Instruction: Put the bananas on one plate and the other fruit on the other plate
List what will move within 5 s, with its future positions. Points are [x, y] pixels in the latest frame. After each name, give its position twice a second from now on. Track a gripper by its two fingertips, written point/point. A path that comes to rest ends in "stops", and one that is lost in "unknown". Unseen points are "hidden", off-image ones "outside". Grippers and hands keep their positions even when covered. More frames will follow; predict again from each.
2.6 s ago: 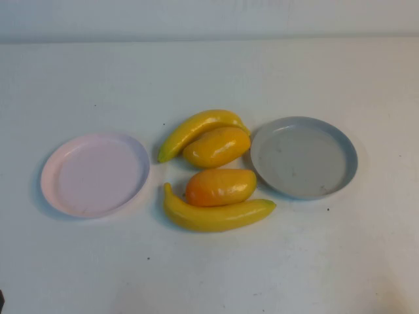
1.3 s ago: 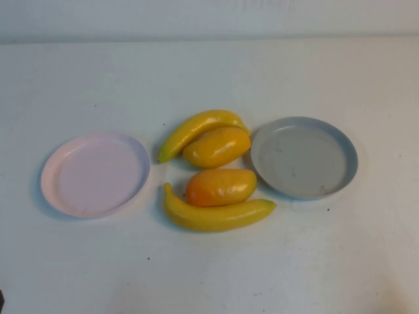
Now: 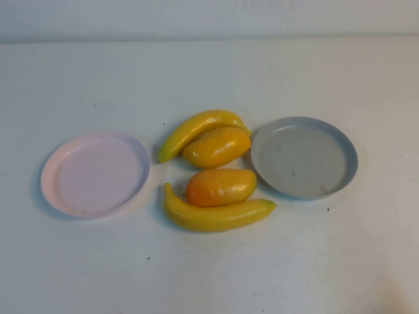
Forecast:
orange-red mango: [221, 187] [221, 187] [221, 187] [221, 187] [221, 187] [220, 185] [219, 184] [172, 159] [114, 151] [69, 167] [72, 176]
robot's left gripper: outside [14, 249]/[14, 249] [95, 195]/[95, 195] [203, 167]/[203, 167] [226, 146]/[232, 183] [219, 164]/[223, 200] [218, 169]/[221, 199] [182, 130]/[202, 157] [63, 155]/[93, 168] [59, 161]/[89, 171] [51, 156]/[89, 167]

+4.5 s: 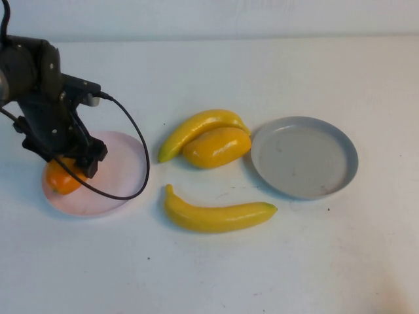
orange-red mango: [69, 167] [72, 176] stops
yellow mango: [217, 147] [217, 147] [217, 147] [217, 147] [200, 144] [172, 140] [144, 135] [126, 146] [117, 163] [117, 172] [118, 181]
robot's left gripper: [59, 161]/[89, 171] [51, 156]/[89, 167] [160, 123]/[183, 148] [229, 129]/[242, 163] [219, 135]/[233, 166] [210, 143]/[226, 167] [140, 117]/[169, 134] [119, 134]/[151, 143] [97, 156]/[130, 165] [99, 161]/[136, 170] [114, 149]/[131, 152]

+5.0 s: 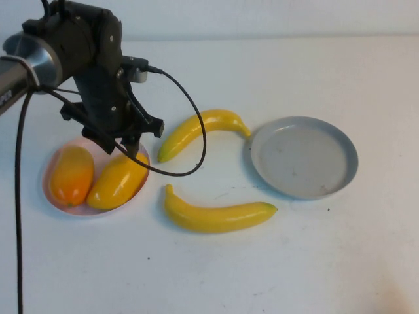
robot's left gripper: [114, 149]/[131, 152] [82, 156]/[83, 156] [9, 190]/[9, 190] [9, 207]/[10, 207] outside outside stops

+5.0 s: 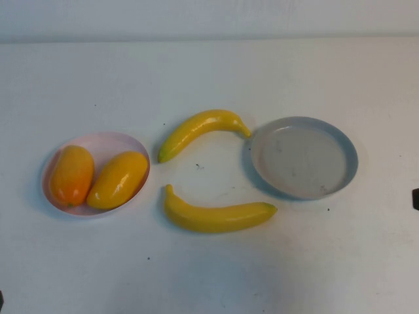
larger yellow banana: [215, 216] [215, 216] [215, 216] [237, 177] [258, 138] [298, 132] [312, 150] [308, 154] stops
robot's right gripper: outside [273, 217]/[277, 209] [223, 233]/[222, 204] [218, 242]/[216, 216] [225, 165]/[237, 150] [299, 138]/[317, 133] [296, 155]/[314, 151] [283, 139]/[305, 133] [229, 98]/[248, 90] [198, 105]/[225, 109] [182, 126]/[210, 131]

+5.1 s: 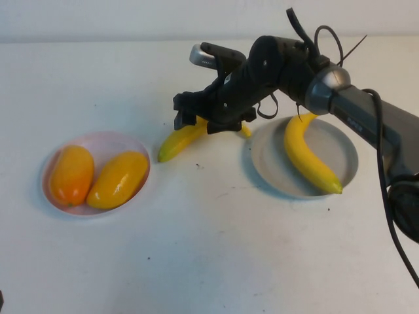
smaller yellow banana: [200, 130] [198, 129] [198, 127] [197, 126] [197, 125] [199, 126] [203, 130] [208, 133] [208, 133] [206, 134] [198, 126]
robot's right gripper: [179, 124]/[207, 129] [173, 134]/[200, 137] [187, 150]/[213, 148] [200, 114]/[218, 99] [219, 104]/[226, 86] [216, 127]/[221, 110] [192, 117]/[203, 103] [192, 104]/[220, 105] [175, 130]/[208, 132] [186, 139]/[215, 139] [185, 145]/[202, 145]

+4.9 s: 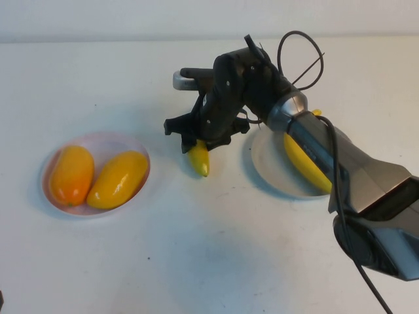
smaller yellow banana: [200, 135] [197, 90] [229, 89] [272, 131] [276, 143] [279, 150] stops
robot's right gripper: [186, 147]/[204, 147] [178, 86]/[198, 86] [203, 100]/[223, 98] [268, 150]/[288, 148] [267, 164]/[289, 161] [273, 160]/[298, 156] [378, 200]/[379, 200] outside outside outside outside

